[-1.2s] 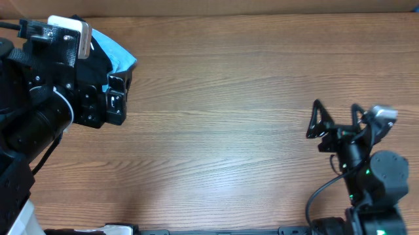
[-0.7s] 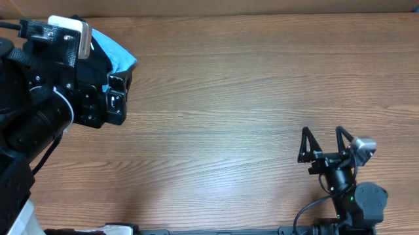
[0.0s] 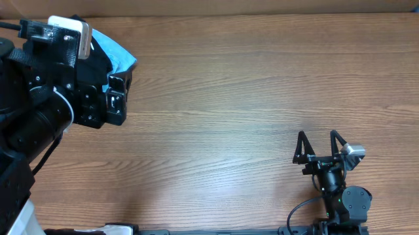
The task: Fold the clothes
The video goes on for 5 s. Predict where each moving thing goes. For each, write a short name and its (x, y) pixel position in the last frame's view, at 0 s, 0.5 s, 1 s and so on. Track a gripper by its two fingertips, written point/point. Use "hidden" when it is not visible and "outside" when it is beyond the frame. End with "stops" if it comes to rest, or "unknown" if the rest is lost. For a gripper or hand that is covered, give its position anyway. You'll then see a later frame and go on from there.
robot's left gripper: (70, 63)/(126, 73) (70, 63)/(126, 73) (71, 63)/(126, 73) (80, 40)/(133, 50) (84, 94)/(133, 102) (96, 131)/(139, 134) (114, 134)/(150, 138) stops

